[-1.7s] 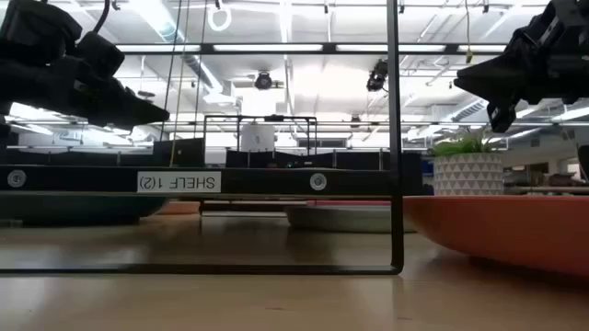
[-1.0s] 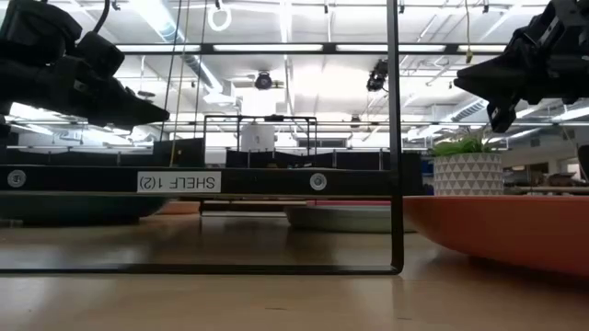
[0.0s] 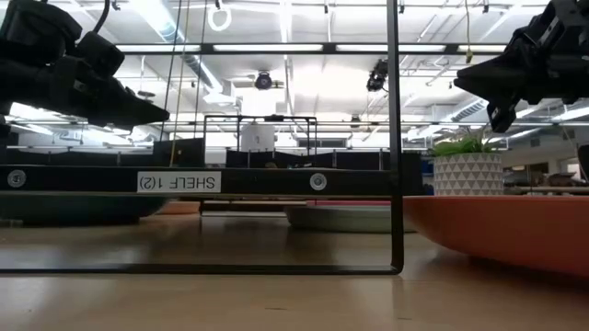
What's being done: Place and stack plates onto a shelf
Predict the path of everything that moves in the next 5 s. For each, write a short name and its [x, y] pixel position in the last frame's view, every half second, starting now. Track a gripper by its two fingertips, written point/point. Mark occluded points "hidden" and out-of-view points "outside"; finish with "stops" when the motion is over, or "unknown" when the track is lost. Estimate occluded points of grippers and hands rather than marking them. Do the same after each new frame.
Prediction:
robot's left gripper: [168, 117]/[166, 115] [168, 117]/[166, 115] [172, 51]/[170, 47] [166, 30]/[164, 24] [157, 20]/[155, 14] [151, 17]/[149, 12] outside outside outside outside outside
robot's right gripper: [456, 77]/[453, 83] [456, 77]/[453, 83] [456, 77]/[453, 83] [453, 72]/[451, 78] outside [471, 15]/[469, 19] [455, 2]/[455, 4] [429, 38]/[430, 39] [440, 83]/[441, 84] [447, 146]/[446, 147] [450, 184]/[447, 185]

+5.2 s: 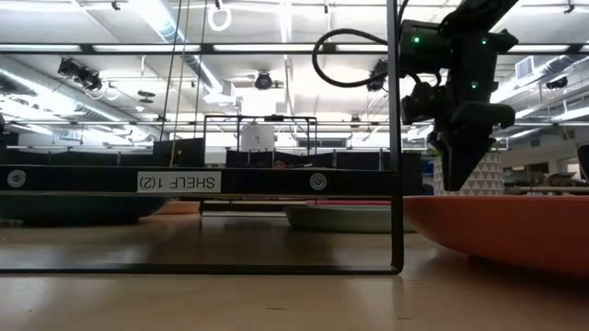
beige plate: hidden hidden hidden [458, 194] [430, 167] [362, 126] [289, 100] [252, 109] [250, 153] [254, 166] hidden
robot's right gripper: [452, 192]/[448, 192] [476, 209]/[471, 208] [478, 220]/[476, 220] [466, 204]/[465, 204] [436, 149]/[436, 150] [388, 81]/[388, 82] [305, 72]/[304, 72] [268, 82]/[268, 82] [269, 160]/[268, 159] [275, 167]/[274, 167] [276, 167]/[274, 167]

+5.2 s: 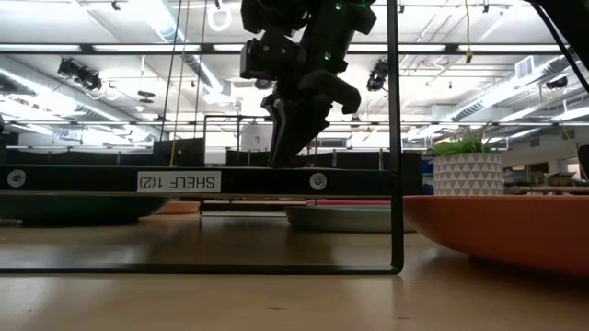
pale green plate: [363, 217] [363, 217] [363, 217] [363, 217] [363, 217] [363, 215] [363, 213] [361, 215] [365, 207] [378, 184] [355, 123]
robot's right gripper: [276, 167]/[273, 167] [286, 129]/[284, 130] [342, 111]/[341, 114] [378, 117]/[378, 120] [470, 154]/[456, 158] [453, 194]/[439, 193] [447, 212]/[434, 208] [437, 218]/[424, 214] [439, 228]/[434, 227] [441, 184]/[440, 184] [403, 105]/[402, 106]

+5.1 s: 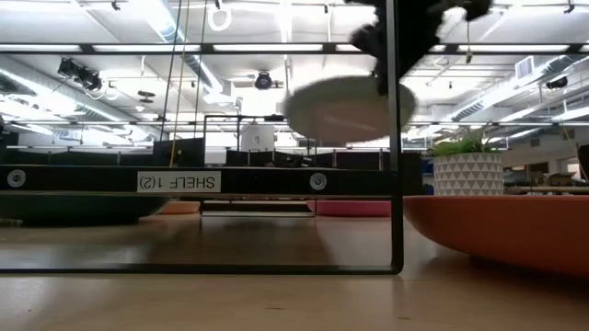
pale green plate: [350, 109] [274, 116] [252, 158] [254, 167] [254, 170] stops
robot's right gripper: [380, 94]/[379, 95] [298, 111]/[297, 111] [271, 152]/[269, 151] [271, 117]/[268, 116] [302, 157]/[300, 155] [287, 118]/[287, 117] [383, 150]/[380, 149] [388, 175]/[386, 174] [373, 187]/[372, 185] [378, 206]/[376, 201] [394, 218]/[392, 215]

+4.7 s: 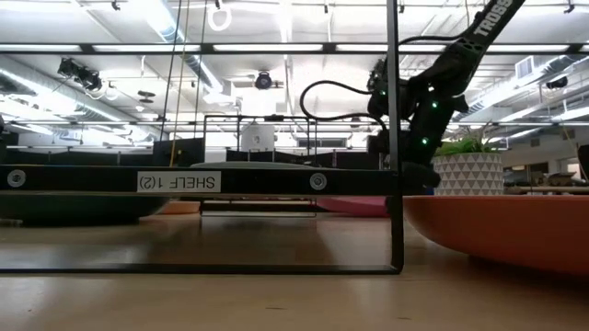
pink plate: [358, 204] [366, 204] [386, 185] [389, 147] [356, 97] [303, 96] [247, 126] [212, 145] [207, 145] [202, 145] [202, 145]
robot's left gripper: outside outside outside outside outside outside outside outside [159, 41]/[165, 31] [129, 91]/[131, 78] [49, 80]/[35, 57]
robot's right gripper: [388, 214]/[386, 210] [395, 217]/[394, 215] [396, 193]/[396, 193] [416, 126]/[415, 126] [450, 62]/[448, 62] [391, 55]/[389, 54] [364, 112]/[355, 109] [343, 128]/[330, 124] [336, 52]/[330, 50] [375, 23]/[372, 23] [390, 40]/[387, 40]

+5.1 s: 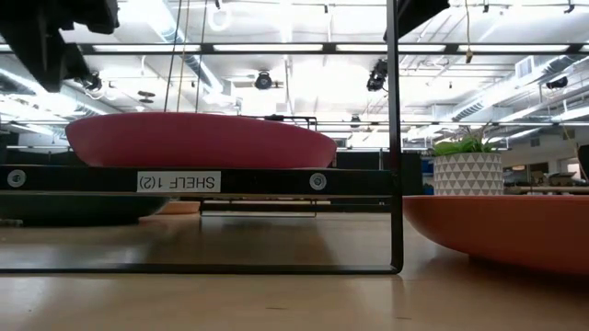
pink plate: [202, 145] [202, 145] [202, 145] [202, 145] [202, 145] [202, 145] [202, 145] [202, 145] [206, 145] [228, 145] [240, 145]
dark green plate: [79, 206] [79, 206] [79, 206] [79, 206] [122, 147] [165, 88] [191, 72] [201, 73] [205, 101] [227, 123] [241, 126]
robot's left gripper: [52, 91]/[38, 71] [74, 150]/[61, 146] [75, 193]/[62, 194] [58, 219]/[50, 222] [31, 137]/[29, 136] [110, 53]/[107, 52] [98, 80]/[93, 81] [128, 78]/[125, 79] [110, 126]/[108, 127] [118, 97]/[102, 102] [74, 27]/[25, 12]
robot's right gripper: [388, 42]/[386, 42] [380, 44]/[379, 44] [378, 42]/[376, 42] [376, 40]/[375, 40] [376, 40]/[374, 40] [374, 46]/[372, 46] stops

